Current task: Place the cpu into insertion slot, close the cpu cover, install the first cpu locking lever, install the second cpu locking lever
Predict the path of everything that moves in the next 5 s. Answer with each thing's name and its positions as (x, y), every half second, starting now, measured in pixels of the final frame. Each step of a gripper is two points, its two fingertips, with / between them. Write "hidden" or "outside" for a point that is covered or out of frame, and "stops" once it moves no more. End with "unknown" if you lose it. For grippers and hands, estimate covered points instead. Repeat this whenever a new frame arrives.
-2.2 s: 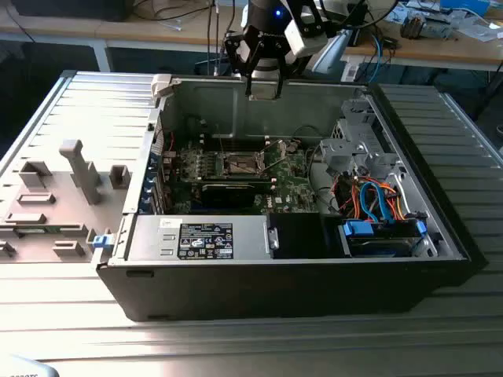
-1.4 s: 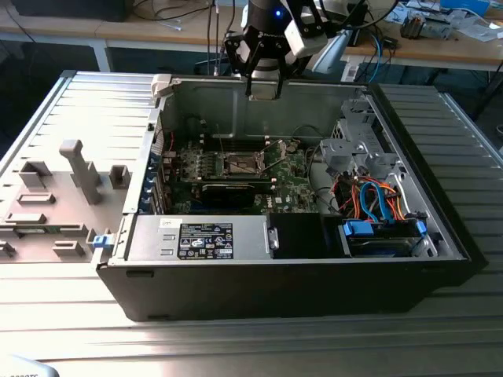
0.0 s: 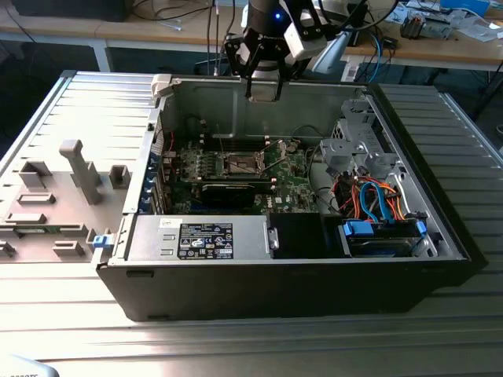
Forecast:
silver square CPU: (263, 94) (263, 95) (263, 96) (263, 97) (262, 98) (262, 100) (262, 102) (262, 104) (262, 106) stops
gripper: (275, 98)/(250, 96) (275, 98)/(250, 97) (275, 99)/(250, 97) (274, 99)/(250, 98) (274, 101)/(249, 99) (274, 102)/(249, 101) (274, 105)/(249, 103) (274, 107)/(249, 105) (274, 109)/(249, 107) stops

